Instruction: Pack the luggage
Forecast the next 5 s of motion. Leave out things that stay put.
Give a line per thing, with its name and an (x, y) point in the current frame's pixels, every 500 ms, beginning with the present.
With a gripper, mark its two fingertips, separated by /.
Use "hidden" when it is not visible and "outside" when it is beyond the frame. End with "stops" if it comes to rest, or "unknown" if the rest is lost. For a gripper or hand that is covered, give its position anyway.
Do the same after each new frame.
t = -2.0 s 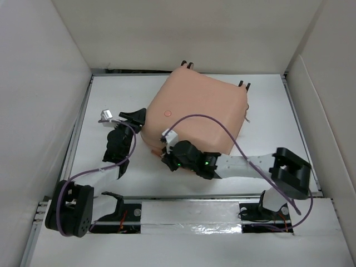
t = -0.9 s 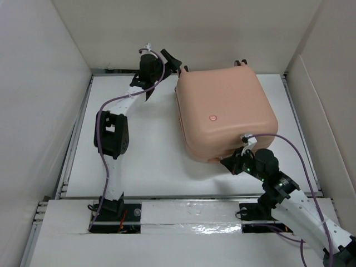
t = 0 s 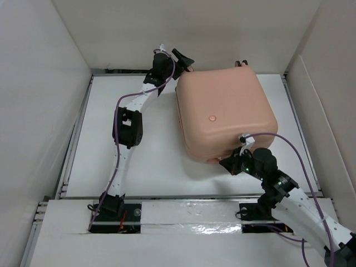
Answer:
pink suitcase: (225, 113) (215, 114) (198, 116) (188, 116) (186, 122) (190, 115) stops
robot's left gripper: (186, 69)/(193, 62) (188, 67)/(191, 63) (146, 87)/(148, 82) (126, 93)/(128, 87) (133, 88)/(135, 83) (132, 98)/(133, 93) (131, 96)/(133, 91) (120, 100)/(125, 88) (138, 123)/(138, 123) (151, 146)/(151, 146) (177, 164)/(177, 164)
robot's right gripper: (218, 161)/(218, 161) (218, 162)/(218, 162) (217, 160)/(217, 160) (217, 155)/(217, 155) (201, 172)/(201, 172) (231, 131)/(231, 131) (220, 150)/(220, 150) (213, 153)/(216, 152) (214, 155)/(219, 154) (214, 152)/(218, 151) (213, 158)/(218, 156)

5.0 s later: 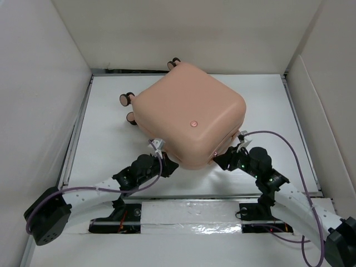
pink suitcase: (188, 115) (187, 113) (187, 113) (187, 113) (192, 108) (195, 104) (195, 106) (196, 108) (196, 108) (195, 109) (191, 117)
robot's left gripper: (177, 164)/(177, 164) (178, 161)/(178, 161) (178, 161)/(178, 161) (178, 161)/(178, 161) (186, 157)/(186, 157) (189, 152)/(194, 154) (129, 102)/(138, 94) (133, 93)/(142, 83) (137, 91)/(146, 82) (142, 84)/(147, 79) (131, 101)/(134, 96)
robot's right gripper: (213, 158)/(218, 156) (211, 156)/(216, 153) (211, 154)/(216, 151) (210, 154)/(211, 154) (202, 166)/(202, 166) (192, 162)/(193, 162) (194, 164)/(194, 164) (194, 167)/(194, 167) (194, 167)/(194, 167) (194, 168)/(194, 168) (203, 171)/(203, 171)

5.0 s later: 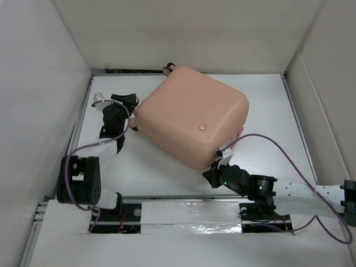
pink suitcase: (191, 117) (179, 117) (188, 117) (188, 117) (188, 116) (189, 115) (190, 109) (200, 107) (199, 110) (199, 110) (203, 107)
robot's left gripper: (131, 101)/(134, 96) (115, 116)/(118, 110) (125, 115)/(128, 109) (125, 115)/(129, 110) (126, 119)/(129, 113) (127, 118)/(130, 112) (128, 115)/(130, 111) (167, 135)/(167, 135) (193, 151)/(193, 151) (202, 146)/(202, 146) (193, 146)/(201, 147)
robot's right gripper: (203, 171)/(203, 171) (190, 174)/(190, 174) (209, 146)/(209, 146) (213, 170)/(220, 169) (213, 164)/(220, 162) (218, 160)/(218, 160) (203, 161)/(203, 161) (233, 152)/(233, 152) (226, 158)/(226, 158) (217, 161)/(217, 161) (203, 154)/(203, 154)

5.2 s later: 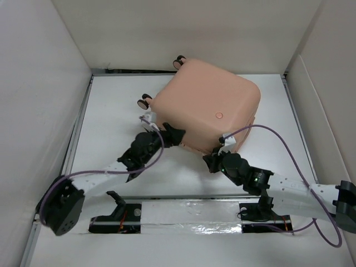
robot's left gripper: (171, 131)/(183, 131) (137, 107)/(147, 98) (144, 99)/(154, 90) (147, 96)/(153, 90) (139, 124)/(139, 124) (138, 122)/(145, 117) (141, 111)/(149, 103) (143, 106)/(150, 98) (142, 103)/(145, 93) (143, 100)/(146, 91) (144, 99)/(145, 94)
robot's right gripper: (203, 157)/(203, 157) (200, 160)/(200, 160) (198, 160)/(198, 160) (199, 160)/(199, 160) (206, 154)/(206, 154) (210, 156)/(210, 156) (209, 157)/(209, 157) stops

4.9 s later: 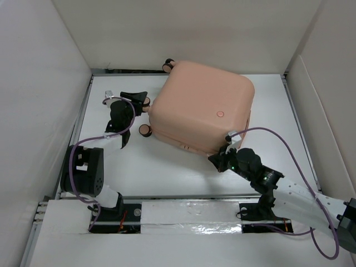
pink suitcase: (200, 108) (197, 113) (197, 117) (217, 113) (232, 111) (228, 114) (228, 114) (228, 115) (228, 116) (229, 117) (231, 117)
robot's left gripper: (144, 99)/(145, 93) (138, 115)/(140, 110) (137, 126)/(142, 121) (185, 133)/(192, 132) (200, 127)/(209, 128) (155, 107)/(166, 102) (162, 99)/(171, 94) (159, 90)/(166, 87) (165, 80)/(174, 84) (166, 86)/(173, 90) (167, 101)/(174, 103)
robot's right gripper: (208, 157)/(208, 157) (175, 158)/(175, 158) (156, 160)/(156, 160) (198, 162)/(198, 162) (202, 155)/(202, 155) (197, 161)/(197, 161) (196, 162)/(196, 162) (195, 162)/(195, 162) (194, 162)/(194, 162) (202, 165)/(202, 165) (216, 166)/(216, 166)

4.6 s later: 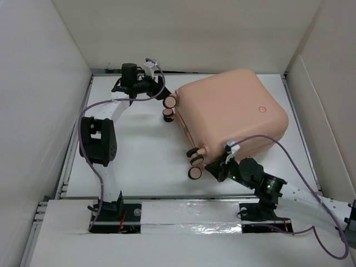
pink suitcase: (229, 117) (232, 117) (235, 117) (235, 116) (234, 116) (234, 115) (234, 115) (234, 115) (234, 115) (218, 107) (201, 99)
robot's left gripper: (165, 90)/(172, 94) (167, 103)/(174, 103) (168, 111)/(171, 106) (168, 124)/(167, 112) (162, 79)/(174, 84) (167, 92)/(180, 101) (166, 94)/(178, 103) (169, 97)/(180, 105) (175, 100)/(181, 104) (161, 114)/(168, 116) (160, 128)/(167, 128)
robot's right gripper: (205, 165)/(205, 165) (216, 166)/(216, 166) (215, 165)/(215, 165) (214, 164)/(214, 164) (214, 163)/(214, 163) (214, 163)/(214, 163) (213, 163)/(213, 163) (213, 163)/(213, 163) (214, 162)/(214, 162) (219, 154)/(219, 154) (223, 143)/(223, 143)

